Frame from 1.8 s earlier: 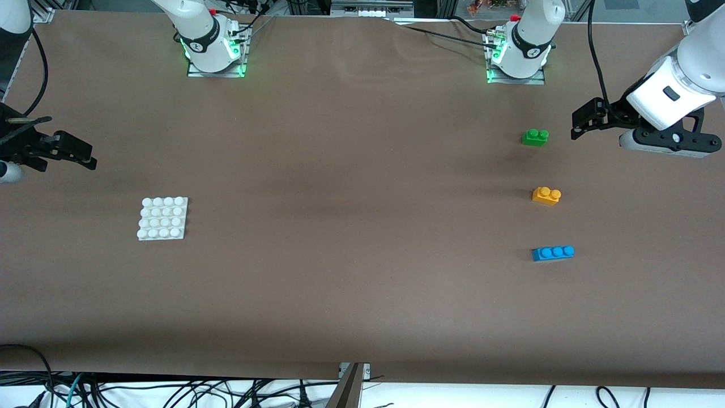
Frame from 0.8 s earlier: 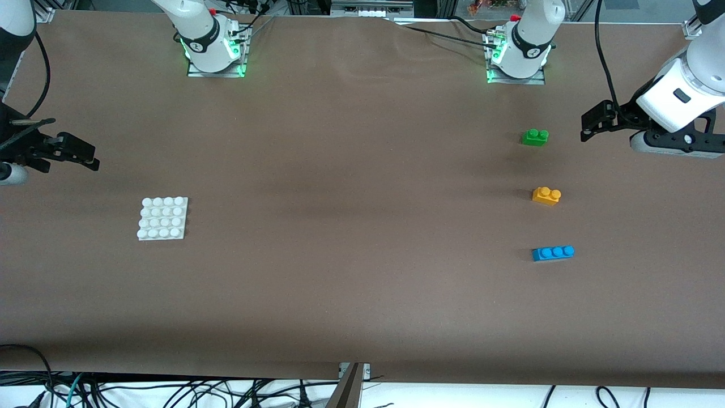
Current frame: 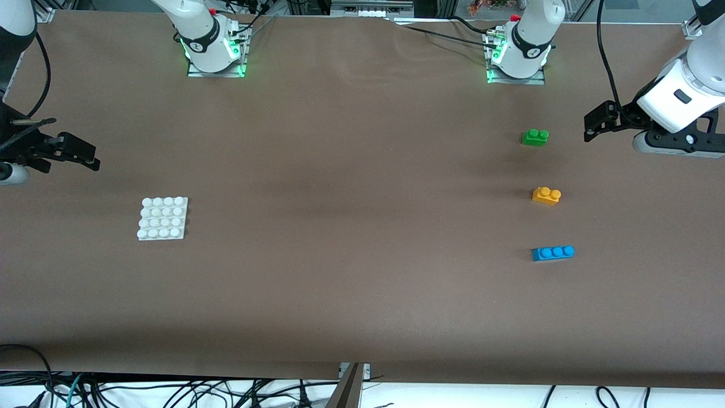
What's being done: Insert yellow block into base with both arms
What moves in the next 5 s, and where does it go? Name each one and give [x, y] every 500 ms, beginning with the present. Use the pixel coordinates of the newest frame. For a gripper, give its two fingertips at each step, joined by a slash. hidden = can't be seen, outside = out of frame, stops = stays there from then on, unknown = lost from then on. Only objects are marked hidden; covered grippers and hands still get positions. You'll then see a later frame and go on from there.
robot's right gripper: [51, 168]/[96, 166] [51, 169]/[96, 167] [51, 169]/[96, 167] [50, 170]/[95, 168] [51, 169]/[96, 167] [73, 179]/[113, 179] [99, 200]/[134, 199] [122, 210]/[153, 209] [134, 216]/[164, 215] stops

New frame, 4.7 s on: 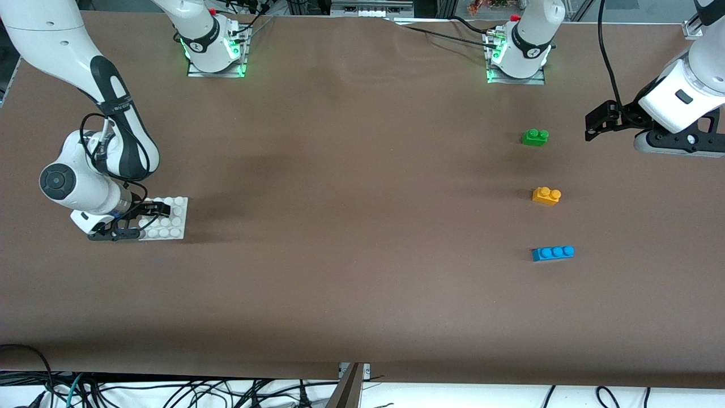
white studded base: [163, 218] [163, 218] [163, 218] [168, 219] [174, 221] [186, 222] [207, 221] [224, 221] [245, 219] [268, 217] [290, 215]
robot's right gripper: [135, 216]/[165, 214] [140, 215]/[169, 215] [140, 215]/[169, 215] [141, 216]/[170, 215] [151, 220]/[180, 219] [166, 222]/[195, 221] [192, 223]/[221, 221] [207, 221]/[236, 220] [225, 219]/[254, 219] [250, 217]/[278, 217] [274, 214]/[302, 215]

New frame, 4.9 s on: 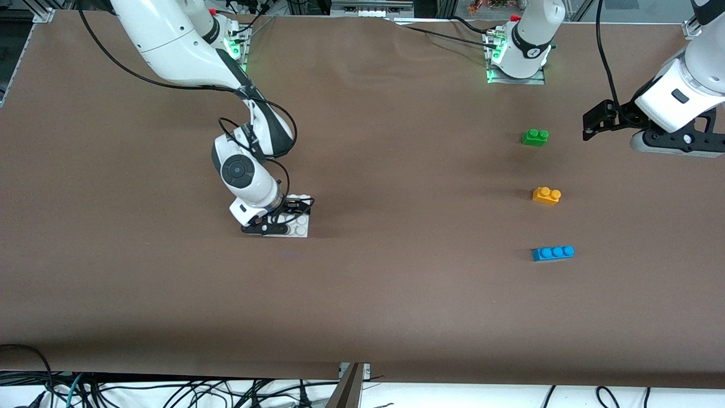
white studded base: [287, 215] [310, 211] [329, 207] [341, 205] [347, 203] [355, 201] [364, 199] [369, 198] stops
robot's left gripper: [585, 136]/[631, 140] [585, 136]/[631, 140] [585, 136]/[631, 140] [585, 136]/[631, 140] [585, 136]/[631, 140] [584, 138]/[629, 142] [580, 148]/[623, 151] [580, 150]/[623, 152] [585, 147]/[625, 148] [567, 175]/[602, 175] [549, 187]/[581, 191]
robot's right gripper: [270, 215]/[298, 215] [295, 210]/[323, 211] [313, 207]/[341, 207] [326, 203]/[354, 204] [333, 201]/[360, 203] [344, 199]/[372, 200] [350, 198]/[378, 198] [354, 198]/[382, 198] [355, 198]/[383, 197] [357, 199]/[385, 198] [355, 204]/[384, 201]

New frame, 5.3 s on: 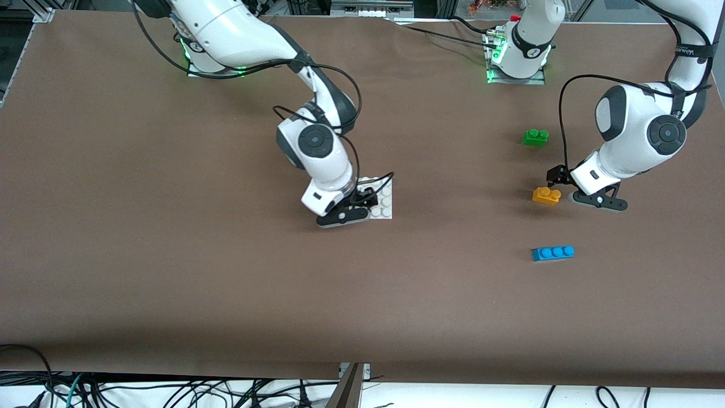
yellow block: [546, 196] [546, 196] [546, 196] [546, 196] [547, 196] [544, 197] [541, 197] [502, 198] [441, 200] [393, 198] [373, 193]
robot's left gripper: [550, 184]/[581, 190] [543, 190]/[572, 197] [540, 190]/[568, 195] [539, 189]/[565, 194] [542, 190]/[560, 194] [542, 190]/[561, 194] [543, 190]/[563, 194] [507, 192]/[527, 195] [442, 195]/[462, 196] [376, 190]/[396, 189] [362, 185]/[382, 184]
robot's right gripper: [337, 215]/[367, 210] [278, 236]/[312, 230] [205, 238]/[243, 234] [129, 203]/[171, 203] [88, 175]/[133, 173] [83, 171]/[128, 168] [54, 158]/[103, 156] [59, 159]/[106, 157] stops

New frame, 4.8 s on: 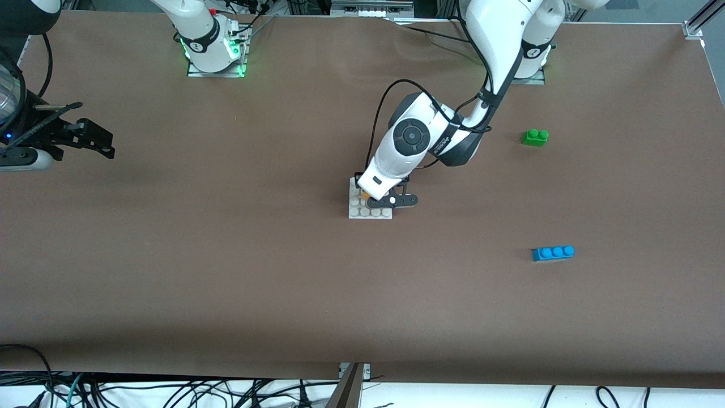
robot's left gripper: [364, 187]/[384, 185] [359, 179]/[378, 179] [361, 181]/[380, 180] [362, 181]/[381, 180] [361, 180]/[381, 180] [361, 180]/[380, 179] [363, 182]/[382, 181] [361, 186]/[389, 181] [364, 188]/[393, 183] [369, 182]/[399, 177] [380, 182]/[411, 175]

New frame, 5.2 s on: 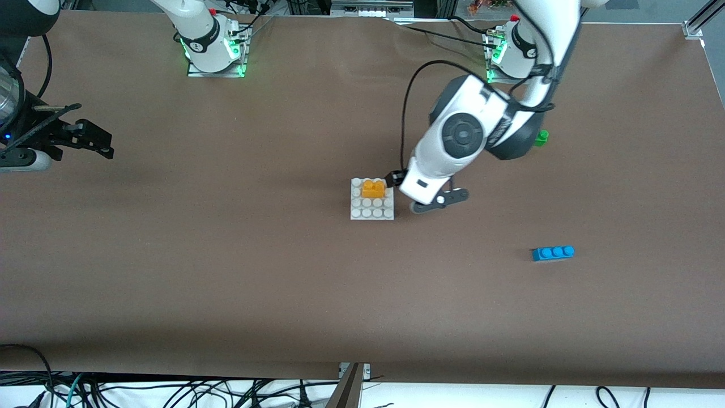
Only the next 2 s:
robot's left gripper: [398, 183]/[430, 174] [482, 170]/[518, 163] [577, 142]/[618, 137] [603, 128]/[646, 124] [601, 122]/[643, 118]

